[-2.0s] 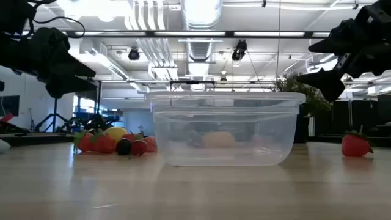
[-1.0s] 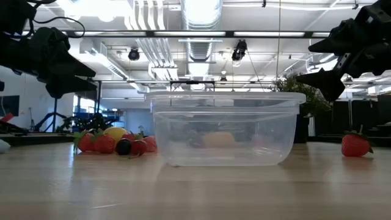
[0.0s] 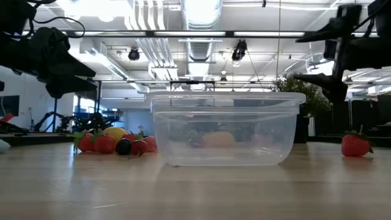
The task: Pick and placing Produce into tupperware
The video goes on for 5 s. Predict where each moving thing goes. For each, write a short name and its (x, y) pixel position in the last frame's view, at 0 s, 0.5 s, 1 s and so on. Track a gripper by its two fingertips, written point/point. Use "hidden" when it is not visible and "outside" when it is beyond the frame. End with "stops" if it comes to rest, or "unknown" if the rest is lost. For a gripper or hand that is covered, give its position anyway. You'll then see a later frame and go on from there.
robot's left gripper: (93, 92)/(93, 82) (93, 92)/(93, 82) (95, 88)/(91, 86) (105, 51)/(103, 25) (102, 53)/(104, 32) (105, 49)/(107, 27) (108, 44)/(107, 20) (110, 45)/(109, 21) (111, 47)/(110, 23) stops
robot's right gripper: (294, 45)/(292, 77) (291, 57)/(295, 85) outside/(292, 13) outside/(282, 17) (299, 29)/(311, 37) (352, 72)/(373, 72) (356, 97)/(378, 98) (314, 89)/(328, 88) (327, 112)/(338, 106) (350, 126)/(365, 121) (345, 123)/(361, 120)

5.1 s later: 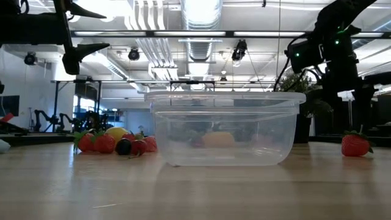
red cherry tomato: hidden hidden hidden hidden hidden hidden (307, 96) (261, 95) (204, 146) (173, 148) (172, 149)
robot's left gripper: (111, 48)/(111, 25) (111, 49)/(111, 25) (111, 49)/(111, 25) (111, 49)/(111, 26) (111, 50)/(111, 26) (111, 50)/(111, 26) (111, 51)/(111, 28) (111, 51)/(112, 28) (114, 50)/(112, 25) (102, 89)/(99, 68) (123, 102)/(113, 105)
robot's right gripper: (344, 123)/(360, 120) (351, 132)/(368, 129) (360, 142)/(375, 137) (353, 143)/(365, 140) (356, 147)/(367, 143) (347, 143)/(356, 141) (291, 95)/(298, 97) (260, 73)/(268, 79) (254, 94)/(261, 94) (234, 18)/(248, 25) (260, 9)/(273, 13)

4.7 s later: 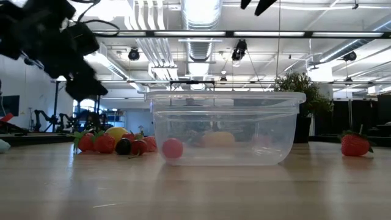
clear plastic container: (225, 128) (225, 128) (225, 128) (225, 128) (225, 128) (225, 128) (225, 128) (206, 128) stops
red cherry tomato: (172, 149) (172, 149) (172, 149) (172, 149) (172, 149) (172, 149) (172, 149) (192, 145) (205, 144) (217, 143) (229, 142)
yellow lemon: (116, 137) (116, 137) (116, 137) (115, 137) (137, 84) (168, 55) (193, 90) (192, 101) (197, 113) (202, 125) (208, 137)
robot's left gripper: (106, 94)/(94, 80) (125, 119)/(110, 124) (127, 134)/(112, 140) (123, 140)/(111, 145) (143, 92)/(136, 91) (178, 65)/(169, 55) (201, 104)/(192, 95) (200, 106)/(194, 101) (196, 106)/(191, 99) (179, 93)/(172, 89) (147, 63)/(143, 52)
robot's right gripper: (245, 8)/(257, 14) (265, 8)/(276, 13) (281, 18)/(293, 22) (288, 23)/(300, 26) (289, 25)/(300, 28) (290, 29)/(302, 32) (291, 29)/(303, 32) (291, 30)/(303, 32) (291, 30)/(303, 32) (293, 31)/(303, 33) (339, 56)/(344, 58)

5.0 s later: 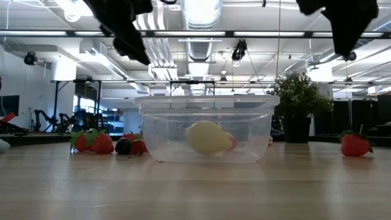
yellow lemon: (208, 137) (203, 138) (198, 139) stops
red strawberry: (356, 145) (356, 145) (356, 145) (358, 144) (337, 132) (284, 102) (232, 71) (236, 130) (238, 142) stops
robot's left gripper: (147, 63)/(143, 52) (119, 68)/(117, 54) (119, 77)/(120, 66) (119, 90)/(120, 81) (120, 89)/(121, 79) (122, 87)/(123, 78) (128, 84)/(129, 74) (128, 83)/(127, 74) (128, 83)/(127, 74) (128, 83)/(127, 74) (130, 83)/(130, 76)
robot's right gripper: (339, 56)/(344, 58) (361, 97)/(351, 100) (373, 137)/(353, 135) (365, 156)/(346, 150) (364, 154)/(349, 149) (304, 82)/(299, 87) (223, 72)/(226, 79) (222, 68)/(235, 73) (304, 87)/(328, 82) (338, 120)/(370, 117) (338, 135)/(368, 133)

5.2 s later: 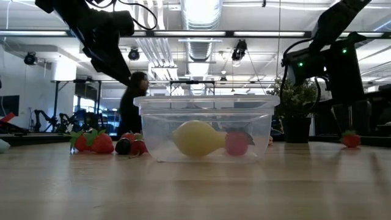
small round orange-pink fruit: hidden hidden hidden hidden hidden (144, 95) (159, 83) (175, 130) (178, 141) stops
robot's left gripper: (130, 83)/(130, 76) (130, 85)/(128, 81) (135, 117)/(126, 121) (138, 139)/(132, 144) (141, 140)/(138, 142) (140, 128)/(138, 129) (162, 79)/(158, 76) (171, 109)/(166, 101) (172, 65)/(166, 53) (156, 45)/(153, 35) (151, 39)/(149, 29)
robot's right gripper: (342, 137)/(372, 135) (329, 134)/(357, 133) (326, 135)/(353, 134) (326, 135)/(353, 134) (325, 135)/(352, 134) (323, 135)/(350, 134) (314, 130)/(339, 130) (309, 126)/(334, 126) (328, 124)/(356, 121) (336, 134)/(365, 131) (337, 139)/(366, 138)

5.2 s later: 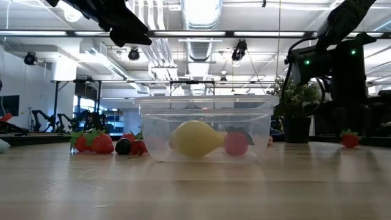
red strawberry: (349, 139) (325, 123) (300, 107) (276, 98) (256, 116) (237, 135) (229, 142) stops
robot's left gripper: (151, 41)/(148, 31) (151, 43)/(148, 33) (140, 46)/(136, 36) (125, 37)/(120, 24) (116, 54)/(111, 42) (104, 75)/(99, 66) (119, 84)/(113, 77) (148, 117)/(143, 117) (155, 134)/(154, 135) (157, 145)/(155, 145) (162, 123)/(161, 122)
robot's right gripper: (339, 141)/(366, 140) (341, 144)/(358, 144) (319, 132)/(333, 132) (263, 91)/(274, 95) (228, 95)/(238, 99) (219, 90)/(239, 96) (219, 50)/(238, 60) (244, 37)/(261, 46) (260, 53)/(278, 59) (268, 56)/(286, 62) (268, 55)/(286, 61)

